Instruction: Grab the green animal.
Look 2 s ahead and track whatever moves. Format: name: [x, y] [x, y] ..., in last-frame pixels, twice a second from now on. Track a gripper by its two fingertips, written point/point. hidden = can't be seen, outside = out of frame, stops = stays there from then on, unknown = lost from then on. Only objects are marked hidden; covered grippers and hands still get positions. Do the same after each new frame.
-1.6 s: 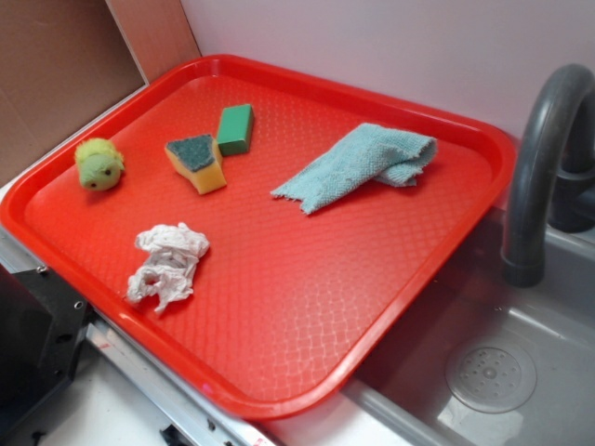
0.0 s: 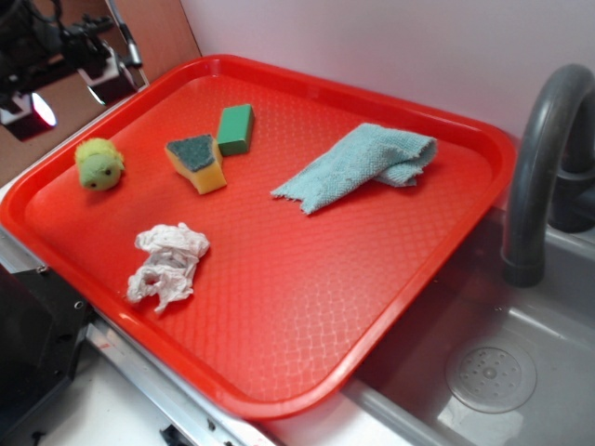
green plush animal: [99, 164] [99, 164] [99, 165] [99, 166] [90, 106]
robot's right gripper: [50, 128]/[116, 99] [68, 164]/[129, 140] [70, 189]/[130, 167] [88, 188]/[131, 171] [90, 126]/[137, 114]

